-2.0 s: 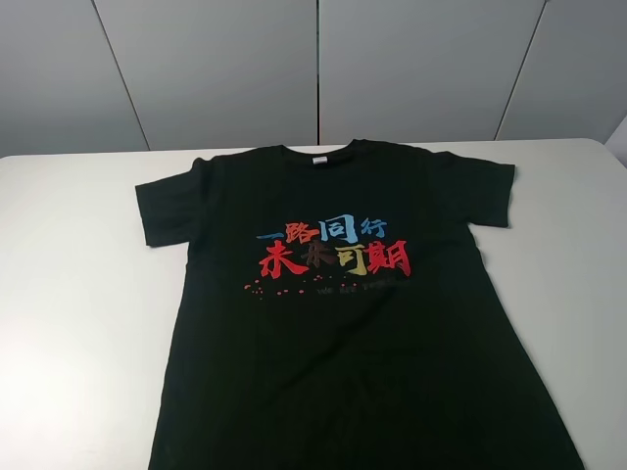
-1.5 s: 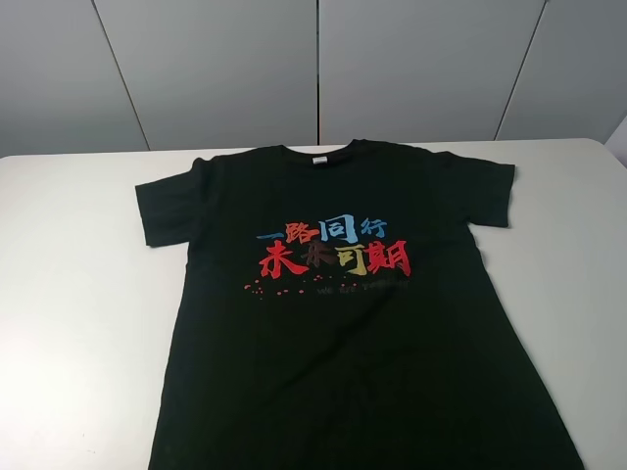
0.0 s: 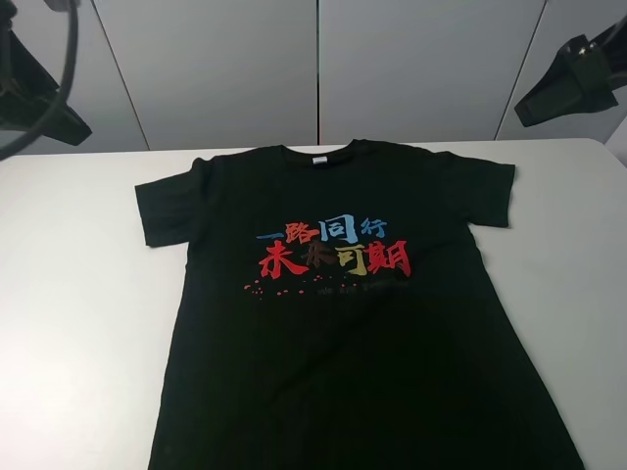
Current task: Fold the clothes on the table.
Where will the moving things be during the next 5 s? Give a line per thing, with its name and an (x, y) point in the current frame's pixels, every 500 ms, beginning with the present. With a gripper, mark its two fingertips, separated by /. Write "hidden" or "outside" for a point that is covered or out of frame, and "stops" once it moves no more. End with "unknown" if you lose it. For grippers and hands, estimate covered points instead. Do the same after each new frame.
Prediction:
left gripper: (78, 144)/(90, 133) (147, 216)/(156, 202) (198, 272)/(205, 256) (195, 282)/(202, 261) (191, 282)/(197, 264) (186, 277)/(192, 267) (183, 276)/(189, 269) stops
right gripper: (524, 125)/(516, 111) (498, 153)/(490, 141) (476, 175)/(469, 165) (470, 181)/(462, 173) (466, 183)/(458, 175) (463, 185)/(456, 175) (458, 220)/(458, 204) (452, 251)/(457, 228) (444, 267)/(448, 239) (449, 278)/(449, 247) (451, 261)/(451, 249)

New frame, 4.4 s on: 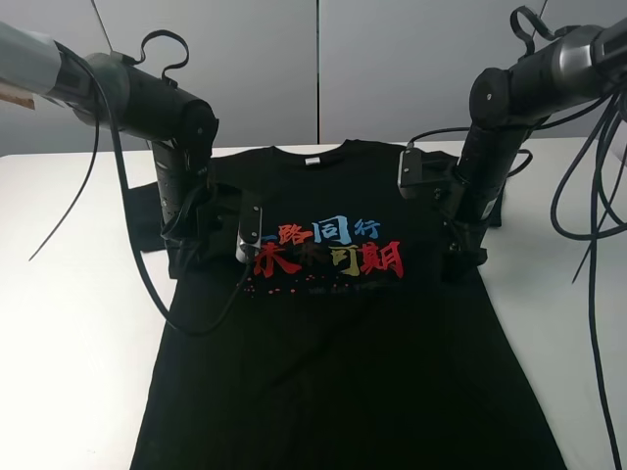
black printed T-shirt: (333, 306) (334, 307) (335, 308) (338, 300) (343, 282) (348, 226) (356, 171) (364, 123) (358, 104) (351, 85) (344, 159)
left gripper: (181, 275)/(186, 270) (182, 275)/(187, 270) (183, 274)/(188, 270) (191, 242)/(195, 237) (198, 195)/(202, 190) (192, 126)/(196, 121) (181, 64)/(184, 59) (167, 12)/(171, 7) (178, 9)/(182, 4) (190, 5)/(194, 1) (171, 90)/(175, 86)
right gripper: (449, 282)/(449, 247) (451, 264)/(450, 248) (452, 257)/(451, 249) (461, 229)/(460, 223) (476, 189)/(474, 184) (503, 131)/(501, 125) (538, 83)/(535, 77) (572, 44)/(568, 38) (557, 25)/(554, 21) (543, 7)/(540, 3) (516, 127)/(513, 122)

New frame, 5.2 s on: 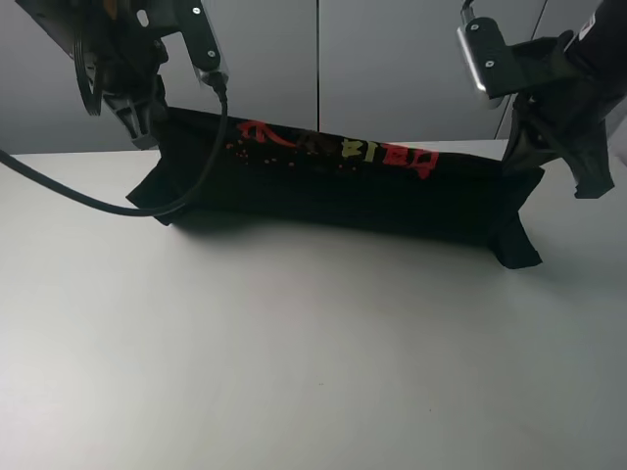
black printed T-shirt: (341, 186) (343, 216) (341, 226) (342, 221) (342, 228) (340, 231) stops
left gripper: (164, 121)/(168, 117) (150, 173)/(154, 168) (152, 186)/(156, 181) (174, 170)/(178, 165) (193, 186)/(197, 180) (207, 194)/(211, 187) (210, 194)/(215, 185) (212, 194)/(218, 184) (202, 198)/(216, 189) (172, 207)/(203, 205) (147, 216)/(193, 218)
right gripper: (507, 171)/(504, 165) (510, 225)/(506, 219) (504, 231)/(500, 225) (493, 190)/(489, 184) (476, 194)/(473, 188) (462, 201)/(458, 195) (454, 205)/(449, 198) (446, 210)/(440, 202) (440, 217)/(447, 209) (438, 227)/(478, 221) (438, 236)/(504, 231)

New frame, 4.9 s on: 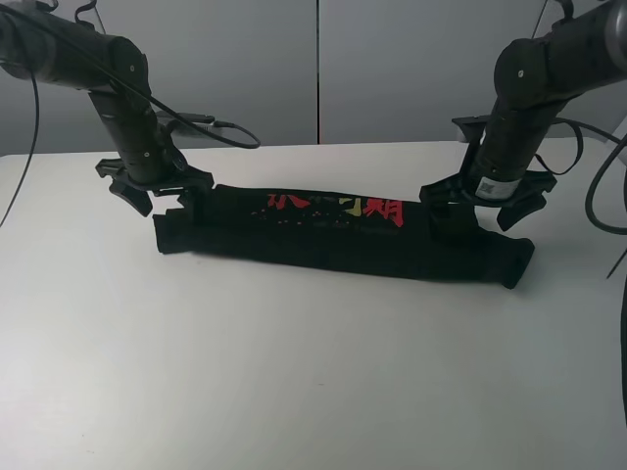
black printed T-shirt: (343, 235) (343, 235) (343, 235) (343, 235) (341, 234) (338, 234) (333, 231) (331, 230) (317, 220) (288, 213) (272, 218)
left gripper: (147, 215)/(193, 217) (148, 221)/(193, 223) (150, 227)/(192, 229) (151, 233)/(192, 235) stops
right gripper: (437, 235)/(504, 230) (444, 239)/(509, 237) (451, 243)/(515, 244) (458, 248)/(520, 251) (450, 249)/(505, 252) (444, 250)/(488, 252) (450, 246)/(463, 248) (448, 234)/(457, 236) (408, 188)/(415, 190) (351, 150)/(355, 154) (298, 177)/(301, 181)

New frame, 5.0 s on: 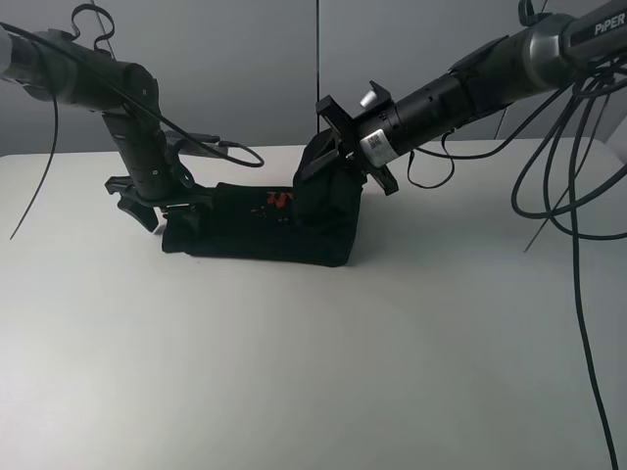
black printed T-shirt: (272, 217) (261, 219) (254, 221) (253, 220) (252, 217) (251, 215) stops
left gripper: (154, 231)/(195, 233) (154, 231)/(195, 233) (154, 231)/(195, 233) (153, 215)/(197, 219) (151, 162)/(200, 171) (150, 116)/(200, 127) (146, 108)/(195, 123) (142, 101)/(191, 118) (114, 47)/(168, 55) (48, 31)/(113, 36) outside
right gripper: (301, 176)/(305, 180) (262, 189)/(266, 193) (237, 201)/(241, 205) (234, 203)/(237, 207) (233, 199)/(239, 205) (241, 187)/(258, 193) (263, 173)/(296, 172) (284, 158)/(334, 151) (362, 180)/(421, 164) (434, 181)/(490, 173) outside

